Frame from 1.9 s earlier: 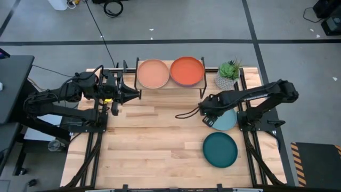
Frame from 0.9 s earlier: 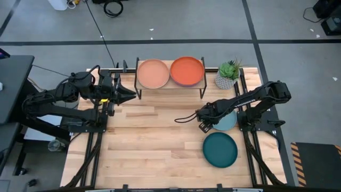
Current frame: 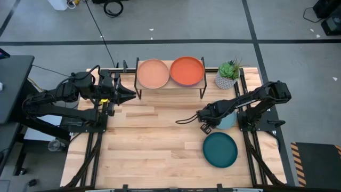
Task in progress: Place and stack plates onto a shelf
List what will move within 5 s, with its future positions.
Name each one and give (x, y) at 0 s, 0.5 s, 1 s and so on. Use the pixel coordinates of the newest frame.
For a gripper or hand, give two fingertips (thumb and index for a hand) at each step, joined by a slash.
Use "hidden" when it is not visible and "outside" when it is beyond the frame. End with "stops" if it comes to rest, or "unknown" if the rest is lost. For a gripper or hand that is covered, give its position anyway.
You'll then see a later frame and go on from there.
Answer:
light blue plate: (222, 117) (208, 116) (187, 116) (163, 109) (156, 79) (157, 59) (155, 62) (151, 66) (151, 66) (152, 67) (152, 71)
robot's left gripper: (136, 93)/(136, 96) (136, 93)/(136, 96) (136, 92)/(136, 95) (135, 90)/(135, 93) (129, 89)/(128, 92) (129, 88)/(128, 91) (131, 88)/(132, 90) (129, 90)/(130, 92) stops
robot's right gripper: (211, 126)/(211, 126) (202, 126)/(202, 125) (184, 127)/(184, 127) (164, 118)/(164, 117) (161, 89)/(161, 89) (163, 67)/(163, 67) (156, 77)/(157, 77) (152, 81)/(152, 81) (153, 79)/(153, 78) (156, 86)/(156, 85) (158, 83)/(158, 78)

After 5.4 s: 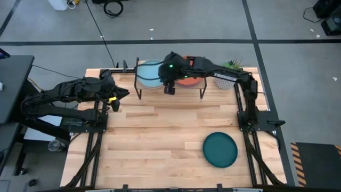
dark teal plate: (220, 150) (220, 150) (220, 150) (220, 150) (220, 150) (220, 150) (220, 150) (217, 154) (189, 137) (179, 89) (186, 66)
robot's left gripper: (129, 90)/(130, 92) (129, 90)/(130, 92) (128, 91)/(129, 93) (128, 97)/(129, 99) (127, 98)/(128, 100) (128, 97)/(128, 100) stops
robot's right gripper: (160, 82)/(161, 76) (171, 105)/(171, 99) (190, 128)/(189, 122) (210, 140)/(209, 135) (213, 137)/(212, 132) (219, 136)/(218, 132) (217, 136)/(216, 134) (217, 138)/(216, 138) (193, 122)/(193, 122) (190, 77)/(190, 77) (203, 63)/(203, 63)

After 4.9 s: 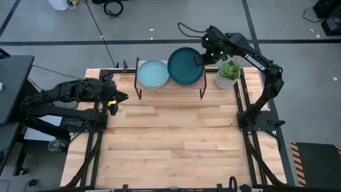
robot's right gripper: (201, 64)/(202, 64) (204, 65)/(204, 65) (200, 67)/(201, 67) (204, 71)/(206, 70) (196, 84)/(197, 82) (185, 89)/(185, 86) (185, 95)/(184, 83) (188, 91)/(188, 78) (187, 87)/(188, 75) (168, 91)/(167, 78) (159, 91)/(157, 79)

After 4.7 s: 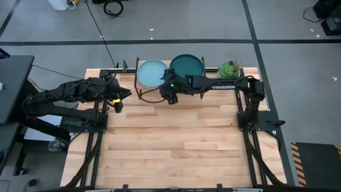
robot's left gripper: (131, 90)/(132, 93) (131, 91)/(132, 93) (131, 91)/(132, 93) (130, 90)/(131, 93) (137, 95)/(138, 97) (134, 96)/(135, 98) (131, 98)/(131, 100) stops
robot's right gripper: (163, 91)/(162, 79) (157, 91)/(156, 79) (160, 85)/(159, 73) (157, 82)/(161, 69) (172, 84)/(176, 75) (187, 95)/(188, 93) (197, 103)/(197, 103) (204, 104)/(204, 104) (209, 103)/(209, 103) stops

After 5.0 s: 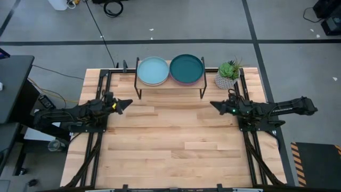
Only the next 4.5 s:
human hand: outside outside outside outside outside outside (1, 156)/(6, 156) (0, 153)/(2, 149) stops
robot's right gripper: (210, 102)/(210, 102) (213, 95)/(213, 95) (211, 100)/(211, 100) stops

